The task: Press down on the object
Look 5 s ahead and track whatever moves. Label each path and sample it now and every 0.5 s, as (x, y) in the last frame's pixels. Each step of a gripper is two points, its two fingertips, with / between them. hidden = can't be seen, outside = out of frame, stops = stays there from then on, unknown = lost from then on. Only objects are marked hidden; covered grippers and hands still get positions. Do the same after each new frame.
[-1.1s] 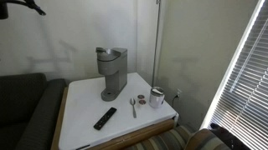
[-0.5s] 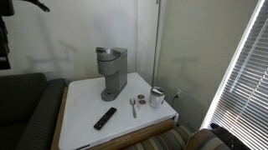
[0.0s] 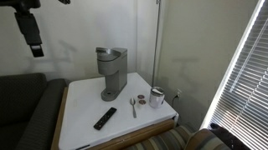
gripper: (41, 55)/(35, 43) (66, 45)/(57, 36) (71, 44)/(61, 35) (85, 35)/(75, 31) (104, 24)/(90, 24) (104, 34)/(95, 33) (101, 41)/(100, 41) (97, 46)/(97, 46) (98, 47)/(98, 47) (99, 46)/(99, 46) (100, 46)/(100, 46)

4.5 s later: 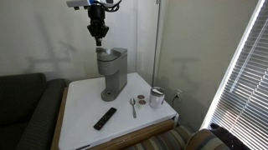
gripper: (99, 46)/(99, 46) (100, 46)/(100, 46) (100, 48)/(100, 48) (100, 48)/(100, 48) (99, 49)/(99, 49) (98, 52)/(98, 52) (96, 56)/(96, 56) (96, 56)/(96, 56) (98, 53)/(98, 53) (99, 43)/(98, 43) (99, 41)/(97, 40)

